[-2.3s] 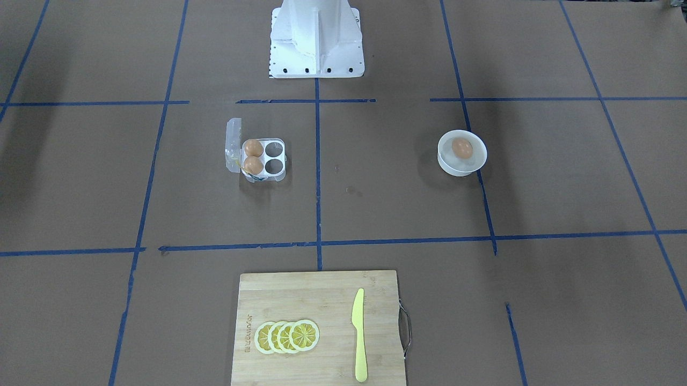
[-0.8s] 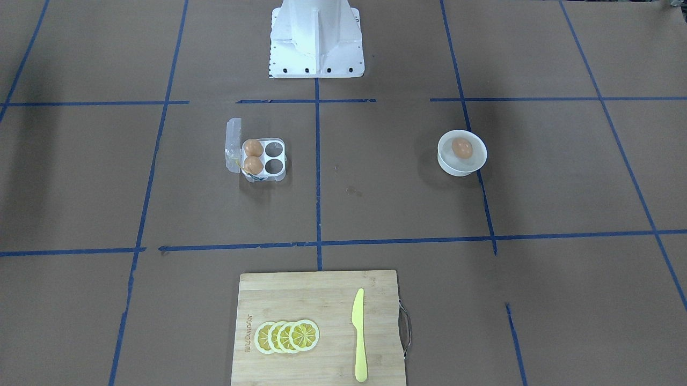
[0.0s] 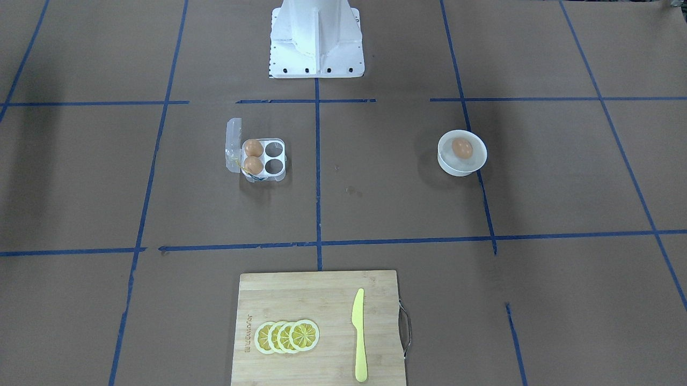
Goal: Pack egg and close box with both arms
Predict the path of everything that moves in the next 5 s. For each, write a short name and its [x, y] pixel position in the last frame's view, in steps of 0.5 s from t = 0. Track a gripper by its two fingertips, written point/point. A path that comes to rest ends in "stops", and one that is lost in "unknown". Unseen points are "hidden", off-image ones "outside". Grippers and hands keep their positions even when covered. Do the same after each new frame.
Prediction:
robot's left gripper: outside [685, 151]/[639, 135] [569, 144]/[537, 136] [500, 144]/[478, 144] [481, 157]/[463, 160] [478, 157]/[460, 160] [471, 152]/[453, 154] stops

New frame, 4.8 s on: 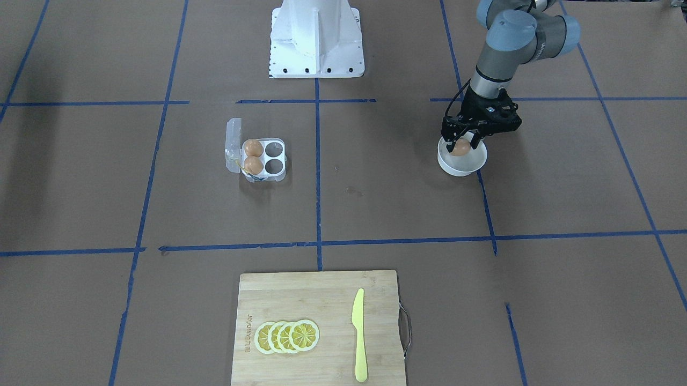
brown egg: [460, 147] [459, 146] [458, 145] [463, 148] [476, 155] [447, 157] [399, 154] [341, 143] [283, 132] [272, 133] [271, 136]
robot's left gripper: [472, 149]/[449, 152] [470, 150]/[447, 152] [466, 150]/[444, 152] [468, 151]/[446, 153] [489, 162]/[465, 163] [443, 166]/[418, 164] [359, 148]/[336, 144] [310, 138]/[289, 129] [283, 136]/[262, 127] [277, 143]/[256, 135] [278, 145]/[257, 137]

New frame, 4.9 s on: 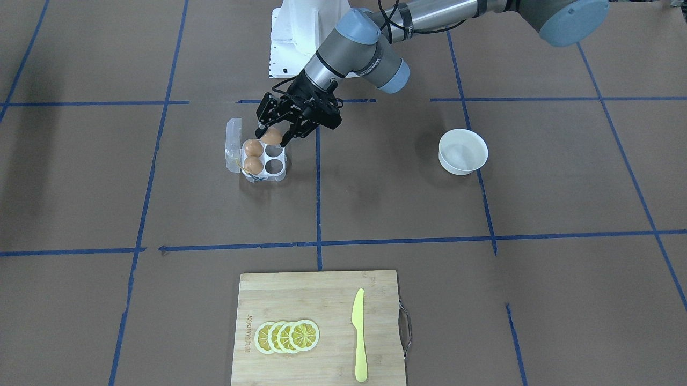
brown egg: [272, 136] [270, 137] [268, 138] [268, 139] [268, 141] [266, 147] [268, 152] [270, 157] stops
robot's left gripper: [279, 145]/[257, 137] [276, 146]/[255, 138] [275, 146]/[253, 138] [275, 147]/[254, 139] [276, 148]/[254, 140] [278, 149]/[254, 140] [279, 149]/[253, 140] [278, 148]/[252, 137] [285, 148]/[252, 134] [288, 151]/[256, 136] [313, 156]/[279, 141]

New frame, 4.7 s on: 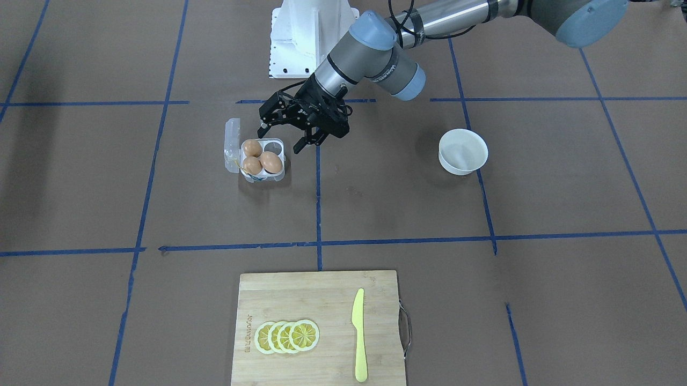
robot's left gripper: [293, 152]/[260, 137] [332, 157]/[297, 142] [420, 175]/[380, 161] [588, 201]/[537, 186] outside outside outside outside outside outside outside
robot's right gripper: outside outside outside outside [15, 112]/outside [114, 128]/[74, 130] [221, 137]/[184, 141] [287, 130]/[248, 133] [241, 135]/[195, 138] [127, 152]/[71, 159] outside

